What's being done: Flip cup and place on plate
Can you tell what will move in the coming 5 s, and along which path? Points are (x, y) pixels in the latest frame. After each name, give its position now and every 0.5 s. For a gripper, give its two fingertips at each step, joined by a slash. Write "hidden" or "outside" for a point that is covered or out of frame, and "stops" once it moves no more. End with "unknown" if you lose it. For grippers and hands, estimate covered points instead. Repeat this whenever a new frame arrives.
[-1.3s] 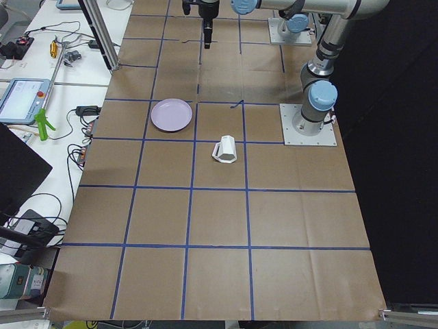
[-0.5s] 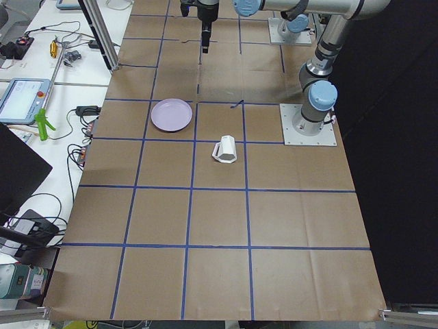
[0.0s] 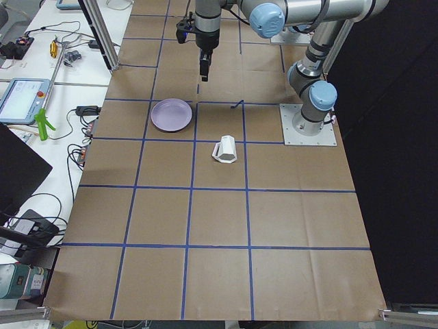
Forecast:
white faceted cup: (225, 149) (225, 149) hidden hidden hidden hidden (225, 149) (223, 147) (222, 146) hidden (195, 107)
black robot gripper: (205, 81)/(205, 77) (210, 126)/(213, 120) (212, 160)/(217, 151) (213, 181)/(219, 170) (220, 167)/(221, 163) (227, 153)/(222, 156) (231, 143)/(223, 150) (229, 143)/(223, 148) (226, 143)/(223, 145) (214, 140)/(216, 137) (194, 107)/(197, 105)

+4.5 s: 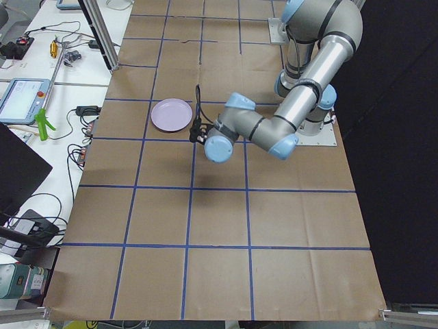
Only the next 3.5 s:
white faceted cup: hidden (195, 107) (186, 106) (176, 105) stops
black robot gripper: (214, 140)/(216, 137) (194, 107)/(197, 105) (185, 101)/(188, 99) (178, 97)/(180, 95) (174, 96)/(180, 91) (173, 95)/(181, 87) (172, 92)/(182, 81) (177, 83)/(184, 70)

